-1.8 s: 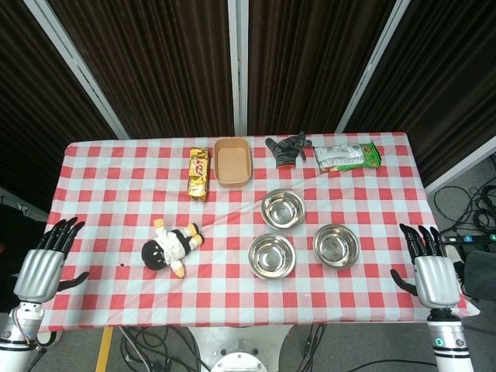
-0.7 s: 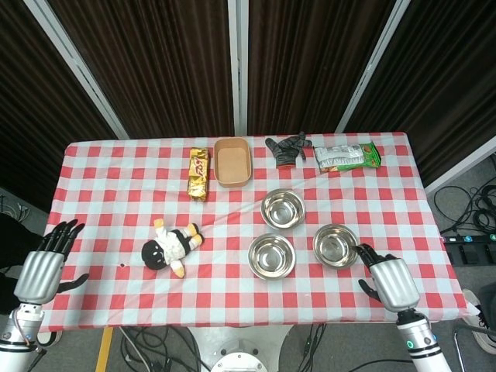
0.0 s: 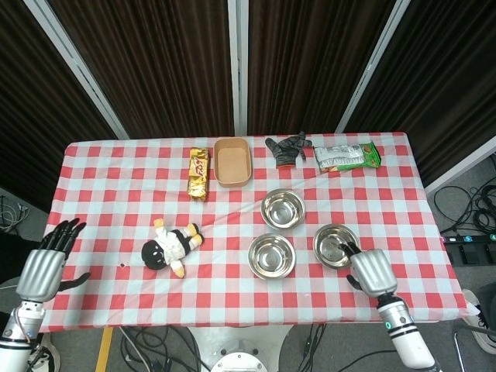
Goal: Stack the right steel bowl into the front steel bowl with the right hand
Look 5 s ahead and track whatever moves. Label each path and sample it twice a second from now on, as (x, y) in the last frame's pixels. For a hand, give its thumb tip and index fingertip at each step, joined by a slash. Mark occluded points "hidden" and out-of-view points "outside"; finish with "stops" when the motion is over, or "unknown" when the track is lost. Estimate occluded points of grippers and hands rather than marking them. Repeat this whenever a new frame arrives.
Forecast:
steel bowl: (336, 246) (336, 246) (336, 246) (336, 246) (331, 243) (332, 239) (337, 234) (300, 232) (275, 245) (272, 258) (272, 257)
left hand: (90, 274)/(85, 223) (90, 273)/(85, 222) (91, 272)/(88, 222) (91, 271)/(88, 221) (92, 271)/(88, 221) (93, 271)/(89, 221) (93, 270)/(88, 220) (84, 271)/(75, 219) stops
right hand: (347, 276)/(340, 246) (339, 272)/(331, 246) (336, 272)/(326, 247) (330, 266)/(324, 246) (328, 263)/(322, 247) (329, 259)/(323, 243) (332, 256)/(328, 242) (299, 255)/(293, 241) (275, 269)/(269, 253) (275, 275)/(267, 257) (288, 249)/(280, 235)

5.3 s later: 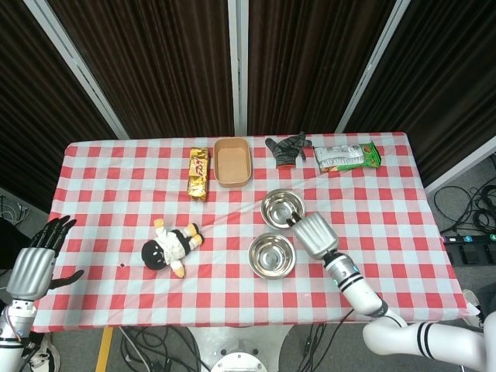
steel bowl: (283, 208) (283, 208) (283, 208) (283, 208) (285, 208) (286, 208) (282, 225) (283, 248) (275, 251) (272, 255) (272, 255)
right hand: (295, 234)/(288, 221) (288, 223)/(281, 207) (285, 226)/(276, 212) (285, 226)/(277, 212) (285, 226)/(277, 210) (286, 228)/(278, 211) (283, 246)/(274, 230) (286, 269)/(275, 252) (280, 269)/(269, 252) (297, 263)/(285, 242) (352, 259)/(349, 221)

